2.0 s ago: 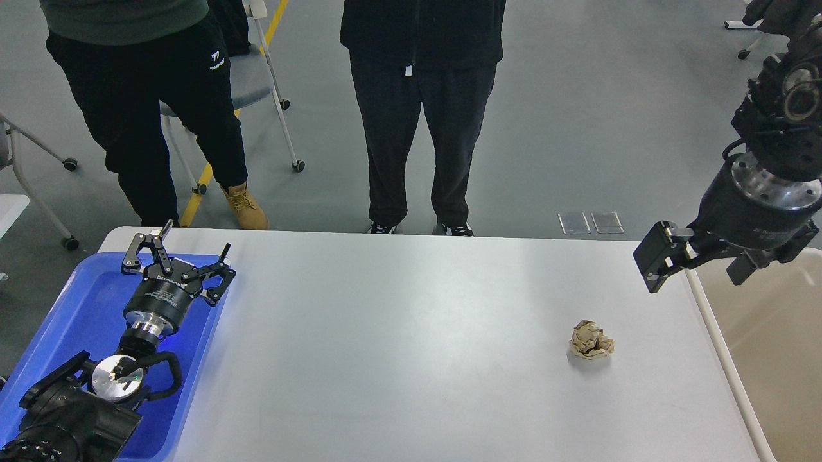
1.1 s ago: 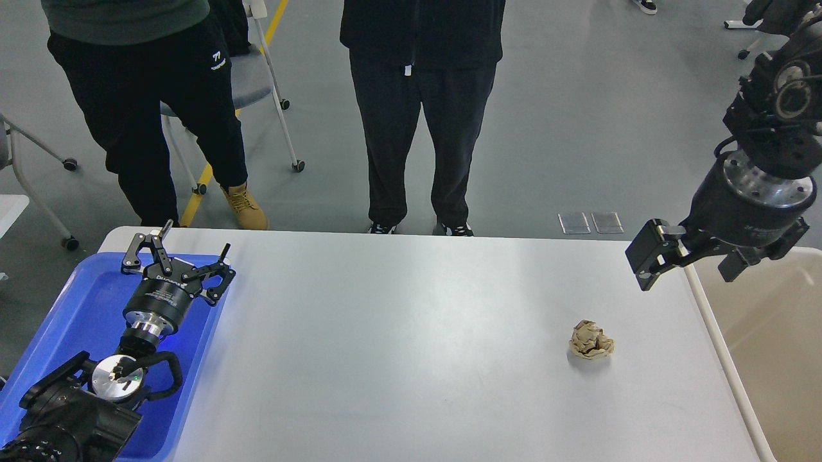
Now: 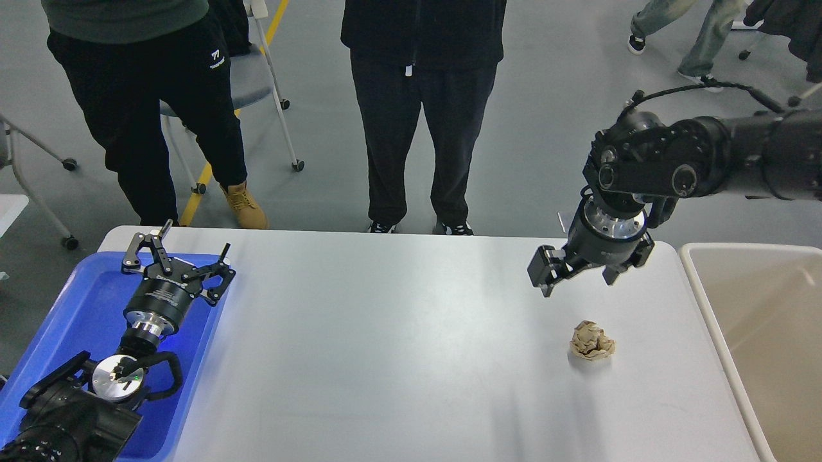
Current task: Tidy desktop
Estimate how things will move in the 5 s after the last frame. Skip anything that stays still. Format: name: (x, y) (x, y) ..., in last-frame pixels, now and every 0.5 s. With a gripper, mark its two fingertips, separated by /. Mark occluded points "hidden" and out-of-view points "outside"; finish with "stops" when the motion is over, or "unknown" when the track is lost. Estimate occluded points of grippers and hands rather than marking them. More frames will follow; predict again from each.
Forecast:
robot's right gripper: (539, 286)/(596, 277) (537, 316)/(588, 307) (546, 333)/(594, 323) (555, 340)/(602, 330) (560, 338)/(606, 330) (577, 340)/(580, 340) (595, 306)/(595, 306) (662, 212)/(662, 212) (795, 108)/(795, 108) outside outside

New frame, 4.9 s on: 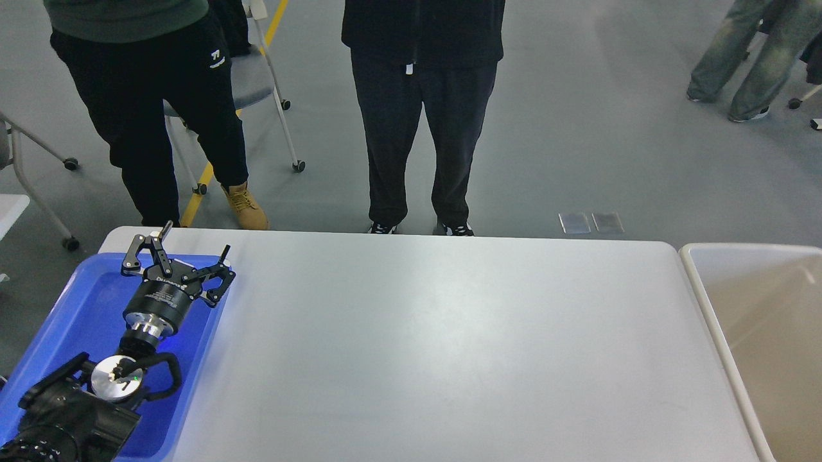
robot's right gripper: outside outside (818, 320)/outside (811, 302)/(820, 354) (794, 242)/(809, 291) (784, 146)/(813, 193) (685, 98)/(733, 128) (545, 66)/(581, 104) (546, 68)/(541, 124) (581, 118)/(551, 164) (620, 156)/(579, 191)

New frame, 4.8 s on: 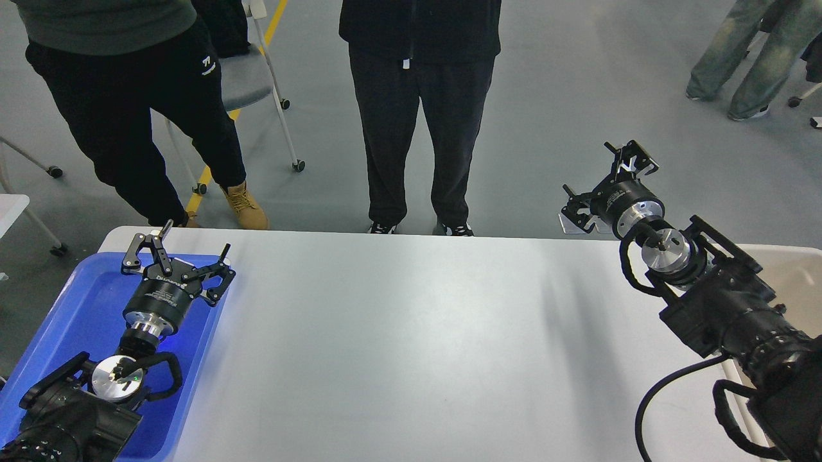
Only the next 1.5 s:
robot's right gripper: (612, 145)/(573, 182) (625, 183)/(585, 216) (635, 173)/(594, 207) unknown

